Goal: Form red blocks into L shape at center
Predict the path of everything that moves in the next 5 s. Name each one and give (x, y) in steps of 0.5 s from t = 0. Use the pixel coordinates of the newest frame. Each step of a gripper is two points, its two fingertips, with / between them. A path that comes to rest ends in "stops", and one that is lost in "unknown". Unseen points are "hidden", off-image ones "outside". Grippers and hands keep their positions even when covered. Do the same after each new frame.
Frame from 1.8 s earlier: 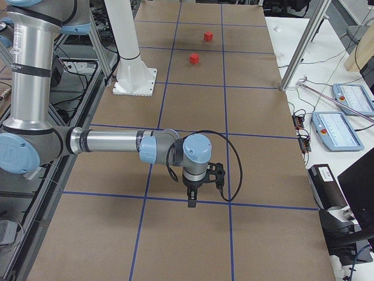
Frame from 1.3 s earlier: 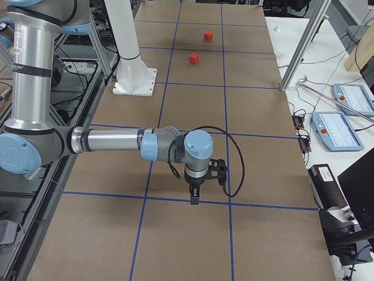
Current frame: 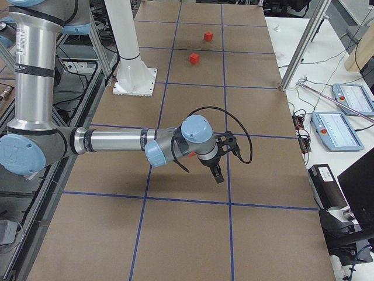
red block: (191, 149) (191, 149) (191, 149) (191, 149) (191, 149) (191, 149) (192, 142) (195, 120) (198, 99) (199, 82) (197, 82)
robot's right gripper: (212, 159)/(220, 178) (207, 136)/(216, 153) (199, 132)/(207, 146) (192, 136)/(200, 150) (188, 140)/(196, 153) (186, 144)/(193, 156) (189, 142)/(193, 150) (204, 114)/(205, 121) (202, 86)/(202, 92) (197, 80)/(196, 85) (192, 79)/(191, 84)

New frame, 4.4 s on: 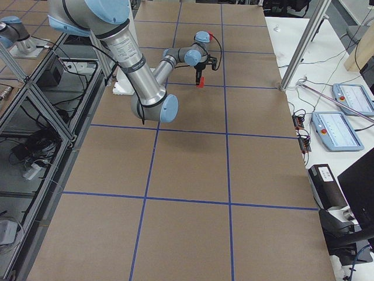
red block: (200, 82) (197, 82) (195, 82) stops
robot's left gripper: outside outside outside outside outside outside outside/(223, 3) (225, 13)/(219, 17) (217, 23)/(211, 27) (214, 30)/(208, 34) (212, 33)/(205, 37)
robot's right gripper: (199, 80)/(198, 85) (193, 79)/(192, 84) (191, 79)/(190, 84) (191, 80)/(190, 85) (191, 79)/(190, 85) (193, 74)/(192, 83) (211, 69)/(209, 79) (225, 80)/(227, 92) (231, 107)/(236, 121) (227, 127)/(234, 142) (226, 129)/(233, 144)

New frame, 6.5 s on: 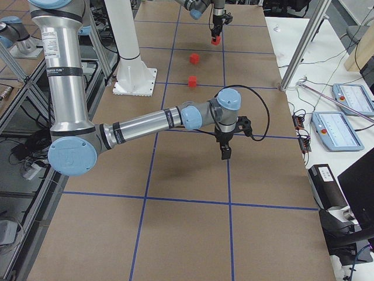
red block: (216, 40) (212, 52) (208, 64) (204, 76) (202, 79) (199, 81) stops
robot's left gripper: (217, 40)/(214, 43) (213, 56)/(211, 59) (205, 70)/(204, 74) (203, 76)/(203, 81) (201, 78)/(201, 83) (199, 80)/(199, 84) stops

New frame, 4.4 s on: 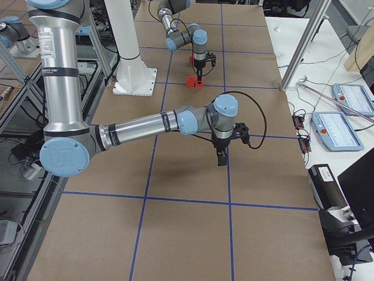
robot's left gripper: (199, 79)/(199, 84) (199, 79)/(199, 84) (199, 79)/(198, 84) (198, 78)/(198, 85) (200, 75)/(200, 83) (204, 62)/(200, 69) (199, 50)/(194, 56) (196, 51)/(191, 56) (196, 53)/(191, 59) stops

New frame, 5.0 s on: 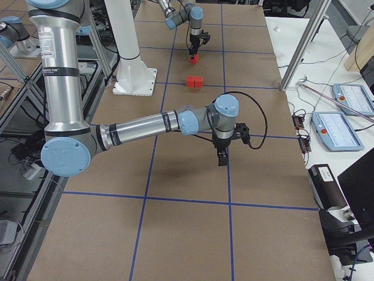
red block: (194, 59) (196, 59) (198, 59) (200, 58) (202, 58) (201, 61) (200, 65) (199, 68) (198, 71) (197, 74) (197, 74)
robot's left gripper: (195, 56)/(192, 59) (198, 57)/(195, 60) (200, 57)/(194, 59) (201, 56)/(195, 58) (204, 56)/(198, 58) (206, 59)/(199, 60) (203, 64)/(196, 64) (202, 68)/(195, 68) (201, 72)/(193, 72) stops

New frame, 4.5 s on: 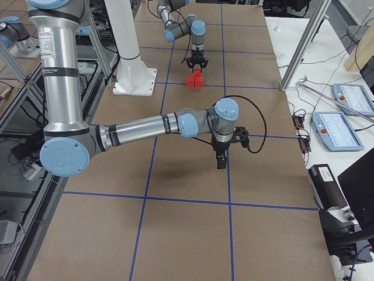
robot's left gripper: (200, 73)/(193, 73) (200, 74)/(193, 74) (200, 74)/(193, 74) (201, 74)/(194, 74) (202, 75)/(195, 75) (202, 75)/(195, 75) (201, 75)/(194, 75) (202, 75)/(194, 75) (203, 75)/(193, 75) (205, 72)/(194, 73) (214, 57)/(202, 59)

